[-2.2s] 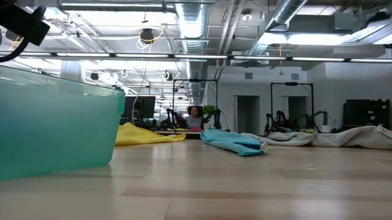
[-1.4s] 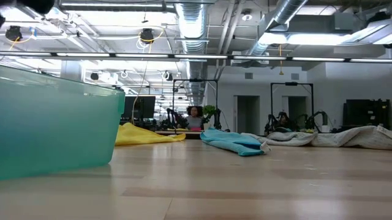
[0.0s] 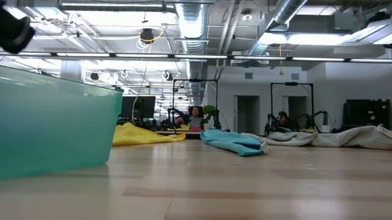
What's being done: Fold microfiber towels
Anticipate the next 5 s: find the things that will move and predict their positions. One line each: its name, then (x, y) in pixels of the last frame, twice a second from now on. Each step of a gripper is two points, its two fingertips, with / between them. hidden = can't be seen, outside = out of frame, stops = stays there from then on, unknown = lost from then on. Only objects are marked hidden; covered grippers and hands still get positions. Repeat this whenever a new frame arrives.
robot's left gripper: outside outside outside outside outside outside outside (118, 58)/(128, 49) (172, 83)/(182, 75) (192, 118)/(203, 112) (199, 136)/(210, 132)
robot's right gripper: outside outside outside outside outside outside outside (268, 29)/(271, 39) (250, 89)/(263, 98) (261, 112)/(274, 117) (277, 88)/(290, 96)

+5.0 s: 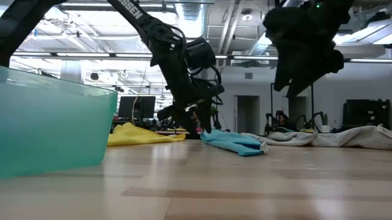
blue microfiber towel: (233, 142) (233, 142) (233, 140) (231, 135) (230, 134) (234, 128) (235, 109) (234, 83) (240, 71) (249, 70) (258, 69)
robot's left gripper: (199, 136)/(210, 132) (208, 137)/(210, 136) (216, 112)/(217, 112) (223, 88)/(223, 88) (222, 88)/(222, 88) (217, 90)/(217, 90) (190, 31)/(190, 31) outside (187, 6)/(187, 6) (187, 6)/(187, 6) outside
robot's right gripper: (277, 88)/(290, 96) (282, 89)/(294, 96) (275, 99)/(288, 108) (265, 104)/(279, 115) (245, 134)/(262, 144) (245, 134)/(247, 135) (276, 44)/(277, 44) outside (279, 15)/(279, 15) (283, 5)/(283, 5) outside/(335, 0)

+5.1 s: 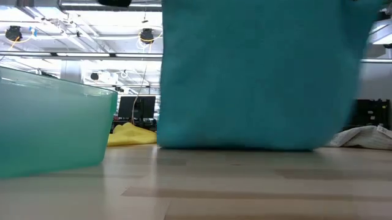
blue microfiber towel: (260, 68) (251, 109) (251, 119) (250, 129) (249, 137) (246, 144) (245, 147) (245, 146) (245, 146) (252, 147) (260, 149)
robot's left gripper: outside (124, 61)/(124, 61) (153, 81)/(153, 81) (152, 96)/(152, 96) (156, 99)/(156, 99) (165, 115)/(168, 113) (167, 117)/(173, 113) (168, 116)/(174, 112) (168, 116)/(174, 112) (170, 114)/(176, 110) (174, 113)/(180, 109)
robot's right gripper: outside (355, 48)/(355, 48) (329, 106)/(329, 106) (323, 106)/(323, 106) (315, 115)/(315, 115) (321, 121)/(321, 120) (311, 130)/(307, 128) (304, 142)/(299, 140) (303, 142)/(302, 142) (312, 125)/(312, 125) (318, 132)/(318, 132)

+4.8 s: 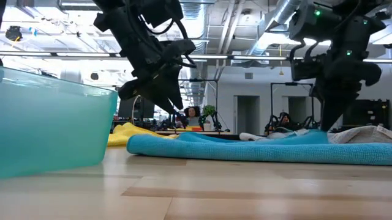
blue microfiber towel: (260, 149) (260, 149) (260, 149) (256, 149) (249, 149) stops
translucent green plastic bin: (51, 122) (51, 122) (51, 122) (51, 122) (51, 122) (51, 122) (38, 117) (1, 101) stops
robot's left gripper: (174, 111)/(181, 108) (183, 108)/(189, 104) (202, 110)/(203, 108) (192, 147)/(192, 147) (189, 140)/(189, 140) (184, 91)/(184, 91) (131, 134)/(131, 134) (72, 139)/(72, 139) (136, 130)/(136, 130) (127, 145)/(127, 145) (140, 137)/(140, 137)
robot's right gripper: (325, 129)/(324, 129) (313, 133)/(313, 133) (301, 116)/(301, 118) (309, 146)/(309, 145) (297, 121)/(297, 122) (328, 103)/(324, 108) (362, 130)/(355, 135) (353, 125)/(347, 130) (342, 148)/(338, 149) (346, 153)/(342, 154) (340, 120)/(332, 122)

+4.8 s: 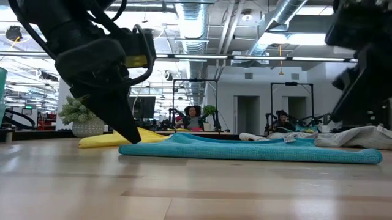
blue microfiber towel: (247, 150) (247, 150) (247, 150) (247, 150) (247, 150) (248, 150) (255, 147) (259, 133) (258, 131) (256, 134) (252, 138)
translucent green plastic bin: (1, 101) (1, 101) (1, 101) (1, 107) stops
robot's left gripper: (137, 139)/(137, 139) (140, 137)/(140, 137) (139, 137)/(139, 137) (144, 120)/(133, 122) (139, 143)/(122, 151) (123, 162)/(115, 166) (126, 154)/(126, 154) (154, 120)/(154, 120) (177, 120)/(177, 120) (178, 128)/(178, 128) (180, 127)/(180, 127)
robot's right gripper: (337, 111)/(331, 115) (362, 152)/(344, 149) (370, 166)/(352, 160) (369, 165)/(350, 159) (368, 165)/(350, 159) (370, 166)/(354, 161) (373, 155)/(372, 155) (351, 109)/(349, 110) (323, 111)/(323, 111) (312, 114)/(313, 114) (318, 128)/(320, 128)

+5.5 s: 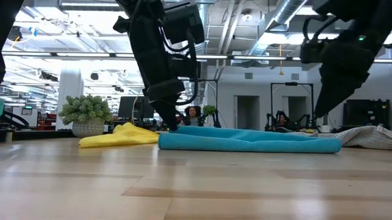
blue microfiber towel: (247, 141) (232, 139) (225, 139) (225, 139) (225, 139) (224, 138) (221, 137) (217, 136) (215, 137) (216, 140) (219, 141)
robot's left gripper: (174, 128)/(174, 128) (170, 116)/(170, 116) (162, 115)/(162, 115) (162, 115)/(162, 115) (162, 114)/(162, 114) (163, 114)/(163, 114) (162, 113)/(162, 113) (160, 112)/(160, 112) (152, 116)/(152, 116) (148, 118)/(150, 121) (182, 100)/(185, 100)
robot's right gripper: (317, 113)/(319, 115) (320, 106)/(322, 108) (299, 98)/(299, 101) (301, 132)/(299, 131) (302, 137)/(299, 137) (299, 147)/(297, 147) (287, 124)/(286, 124) (284, 142)/(284, 142) (284, 148)/(284, 148) (283, 148)/(283, 148) (280, 136)/(281, 136)

